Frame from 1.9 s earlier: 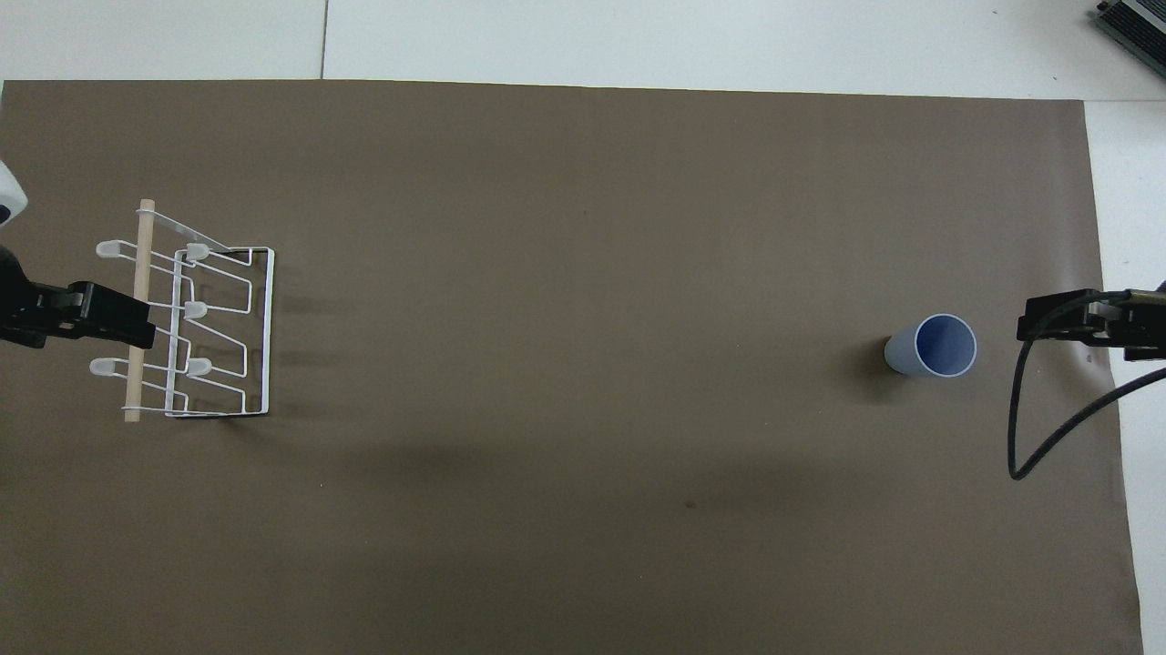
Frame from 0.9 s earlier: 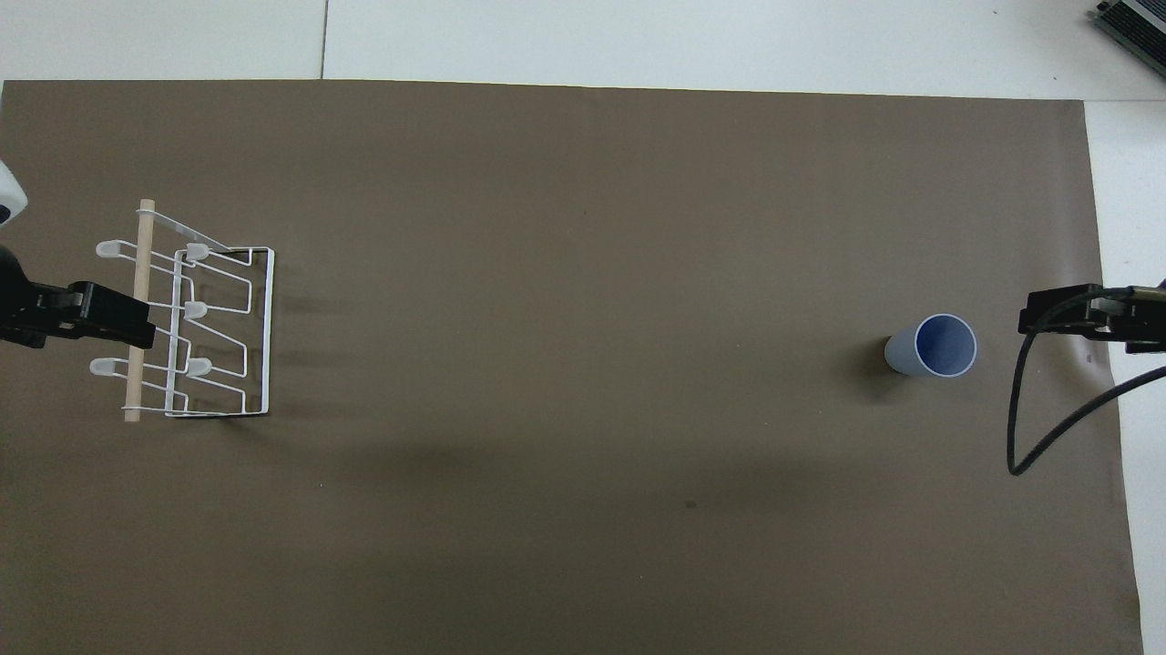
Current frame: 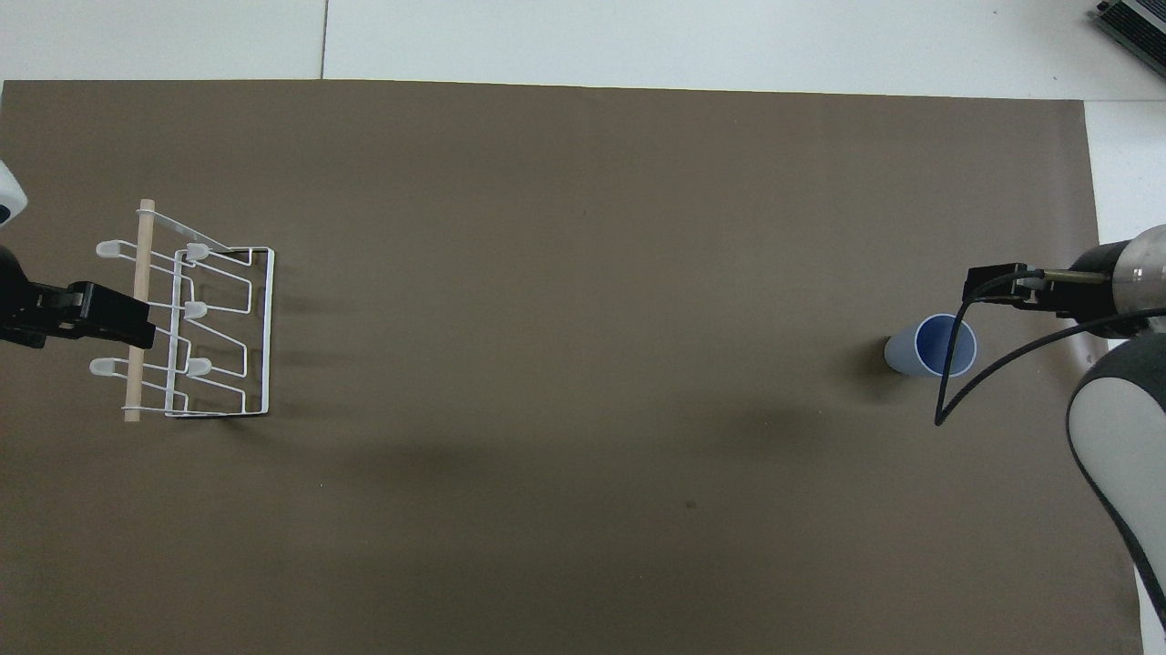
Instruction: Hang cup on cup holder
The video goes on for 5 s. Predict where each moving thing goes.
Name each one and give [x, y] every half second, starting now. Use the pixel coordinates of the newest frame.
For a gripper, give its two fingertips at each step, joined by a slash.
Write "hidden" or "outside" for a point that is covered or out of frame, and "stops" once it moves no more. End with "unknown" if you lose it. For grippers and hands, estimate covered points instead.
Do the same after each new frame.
blue plastic cup: [931, 348] [931, 348] [931, 348] [931, 348] [931, 348] [929, 346] [920, 341] [918, 340] [906, 332] [893, 322] [766, 309]
robot's left gripper: [142, 336]/[40, 336] [142, 336]/[40, 336] [142, 336]/[40, 336] [141, 324]/[38, 325] [146, 324]/[43, 324] [154, 315]/[53, 315] [183, 319]/[89, 320] [183, 320]/[89, 321] [204, 319]/[115, 333] [225, 301]/[146, 337] [250, 308]/[170, 346]
robot's right gripper: [1058, 306]/[969, 292] [991, 313]/[912, 305] [948, 327]/[878, 324] [935, 336]/[866, 333] [926, 343]/[862, 341] [910, 343]/[871, 342] [895, 342]/[891, 341] [895, 342]/[891, 342] [892, 343]/[888, 343] [870, 324]/[866, 325] [743, 309]/[740, 309]

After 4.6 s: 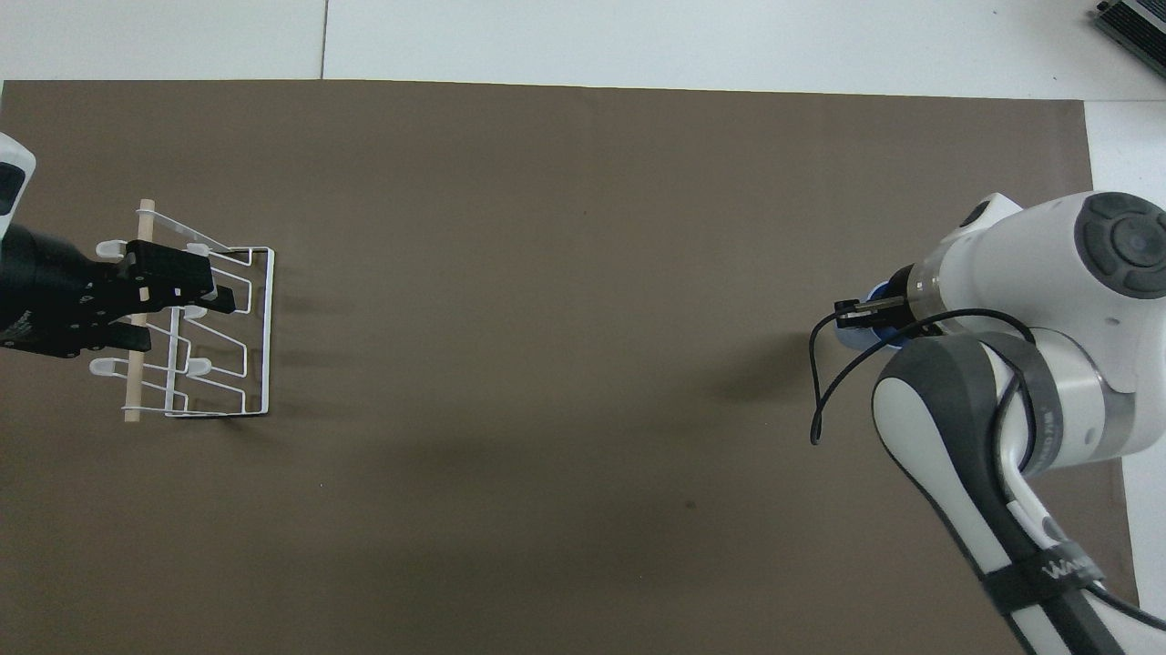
blue plastic cup: [882, 315] [747, 307] [626, 305] [483, 313] [394, 325] [375, 326] [377, 322] [381, 319] [383, 319] [382, 326] [381, 329]
robot's left gripper: [225, 301]/[146, 337] [249, 304]/[170, 347] [273, 257]/[237, 351] [297, 243]/[296, 347] [345, 283]/[340, 385] [340, 275]/[337, 381] [342, 270]/[340, 377] [337, 260]/[338, 370] [357, 263]/[355, 373] [358, 271]/[351, 378] [359, 277]/[354, 359]
robot's right gripper: [857, 319]/[853, 319] [729, 307]/[725, 307] [614, 310]/[611, 310] [487, 304]/[483, 304] [381, 323]/[377, 322] [378, 319]/[374, 317] [381, 314]/[377, 313] [387, 308]/[383, 307] [387, 310]/[382, 309] [385, 316]/[381, 315] [385, 320]/[381, 319]

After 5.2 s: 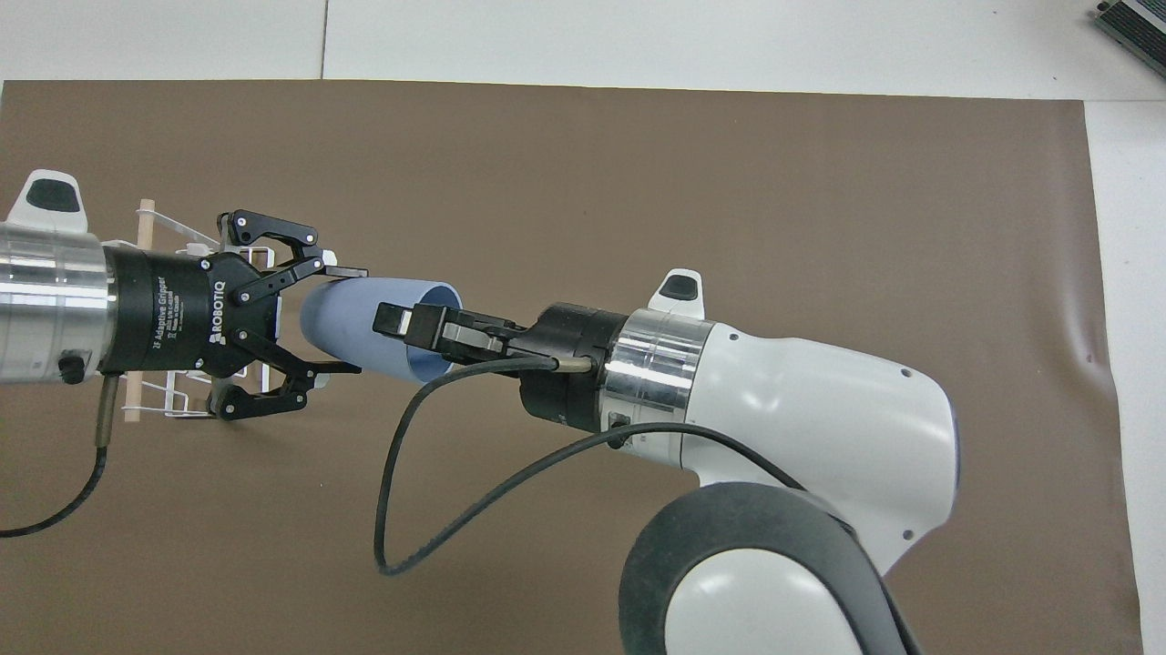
blue plastic cup: [381, 329] [370, 337] [307, 331] [224, 306] [162, 247] [142, 224] [155, 220] [173, 231] [180, 235] [197, 249] [218, 259]
robot's left gripper: [358, 277]/[353, 358] [347, 283]/[340, 363] [291, 293]/[271, 365] [207, 251]/[174, 315] [140, 194]/[92, 249] [115, 169]/[64, 216] [125, 165]/[76, 212] [146, 179]/[99, 224] [153, 181]/[107, 226] [175, 202]/[132, 244] [187, 198]/[129, 253]
robot's right gripper: [385, 320]/[381, 319] [438, 301]/[385, 280] [457, 297]/[389, 270] [518, 251]/[431, 253] [667, 248]/[579, 277] [839, 254]/[748, 287] [996, 277]/[897, 296] [1076, 291]/[975, 299] [1082, 314]/[982, 317] [1094, 318]/[993, 320] [1111, 311]/[1010, 309]

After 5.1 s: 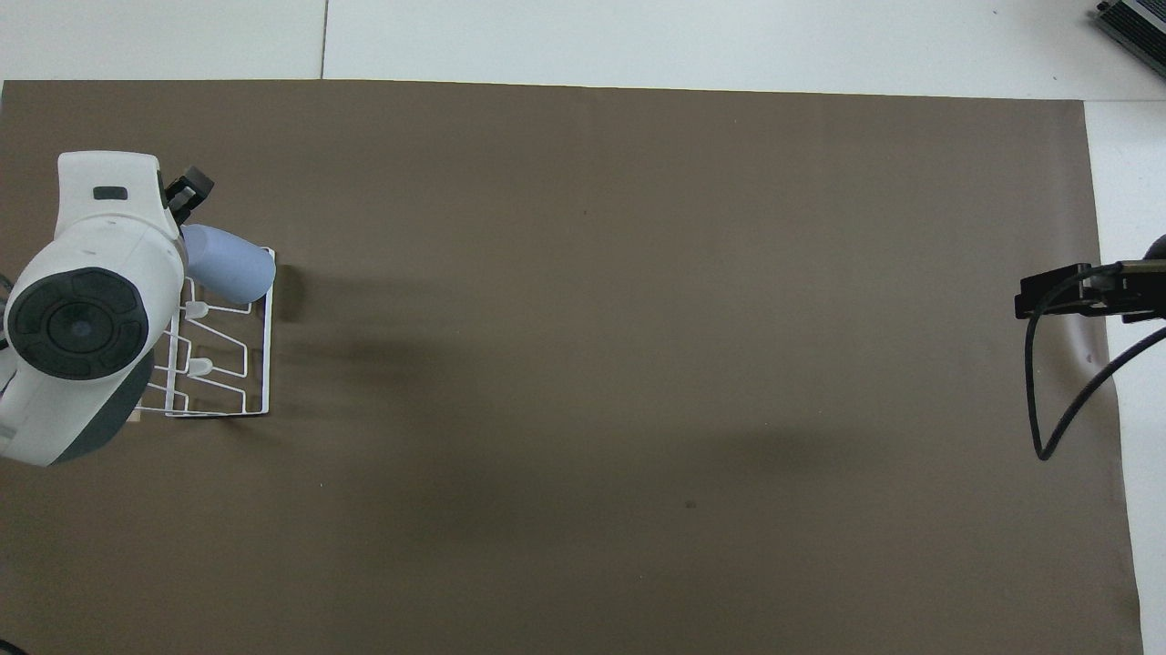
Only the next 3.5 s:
robot's left gripper: [180, 188]/[121, 244] [163, 168]/[101, 229] [169, 240]/[81, 286] [170, 341]/[69, 341] [99, 306]/outside [121, 308]/[19, 314] [136, 310]/[35, 314] [125, 318]/[23, 323]

